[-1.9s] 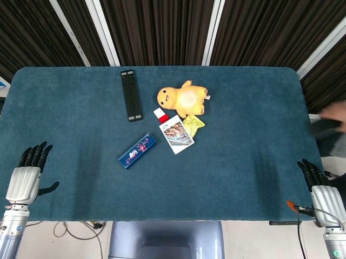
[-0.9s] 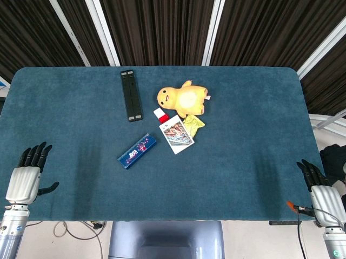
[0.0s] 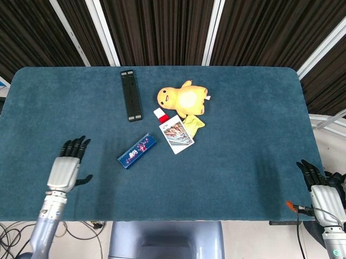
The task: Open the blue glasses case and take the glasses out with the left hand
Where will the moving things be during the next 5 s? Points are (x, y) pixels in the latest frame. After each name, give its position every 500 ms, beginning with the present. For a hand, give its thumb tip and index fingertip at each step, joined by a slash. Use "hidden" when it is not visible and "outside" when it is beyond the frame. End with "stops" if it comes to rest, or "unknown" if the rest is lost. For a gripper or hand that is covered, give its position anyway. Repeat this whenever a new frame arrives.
left hand: (92, 175)/(90, 139) (130, 171)/(134, 138) (136, 169)/(141, 137) (121, 159)/(123, 128) (114, 155)/(116, 124) (118, 156)/(124, 125) (121, 156)/(129, 129) (122, 155)/(130, 130) (122, 154)/(131, 131) (122, 152)/(132, 132) (125, 140)/(130, 121)

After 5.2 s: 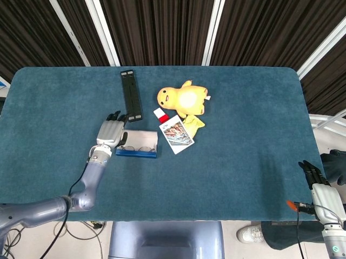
blue glasses case: (137, 144) (138, 141) (138, 141) (137, 142) (128, 149) (131, 162) (134, 164) (132, 165) (127, 173) (121, 182) (120, 184)
wire-rimmed glasses: (137, 149) (137, 149) (137, 149) (136, 150) (133, 155) (140, 161) (142, 162) (140, 163) (135, 167) (126, 173) (123, 174)
left hand: (126, 133)/(129, 114) (124, 144)/(129, 121) (116, 160)/(125, 140) (113, 162)/(118, 146) (112, 178)/(119, 163) (131, 186)/(143, 169) (139, 170)/(153, 152) (136, 162)/(149, 145) (128, 162)/(138, 149) (109, 171)/(120, 155) (108, 173)/(116, 156)

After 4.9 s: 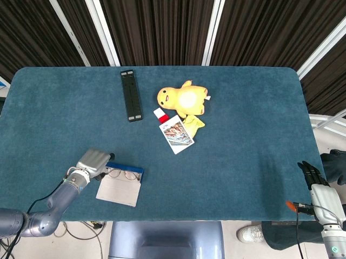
blue glasses case: (120, 184) (120, 184) (120, 184) (120, 184) (119, 184) (114, 173) (104, 163) (100, 157) (100, 155) (100, 154) (101, 152)
wire-rimmed glasses: (123, 174) (123, 174) (123, 174) (123, 174) (122, 174) (118, 164) (106, 154) (101, 151) (102, 159) (102, 169) (102, 169)
left hand: (105, 174)/(114, 156) (118, 169)/(124, 154) (121, 171)/(126, 157) (122, 171)/(126, 158) (121, 169)/(126, 159) (115, 160)/(119, 151) (103, 150)/(105, 141) (99, 145)/(99, 136) (99, 143)/(99, 135) (98, 144)/(98, 133) (97, 155)/(97, 142)

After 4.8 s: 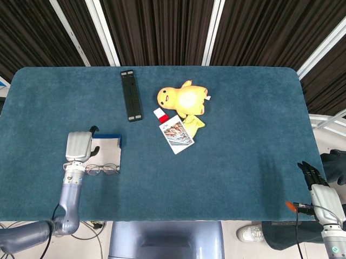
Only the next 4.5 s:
wire-rimmed glasses: (102, 169) (102, 169) (103, 169) (103, 169) (103, 169) (103, 169) (118, 166) (135, 164) (146, 164) (146, 164)
left hand: (99, 147)/(98, 129) (95, 168)/(95, 160) (98, 168)/(98, 162) (101, 168)/(101, 163) (102, 169)/(102, 164) (101, 169)/(101, 165) (117, 166)/(117, 161) (134, 164)/(134, 159) (141, 165)/(142, 154) (135, 165)/(137, 145)

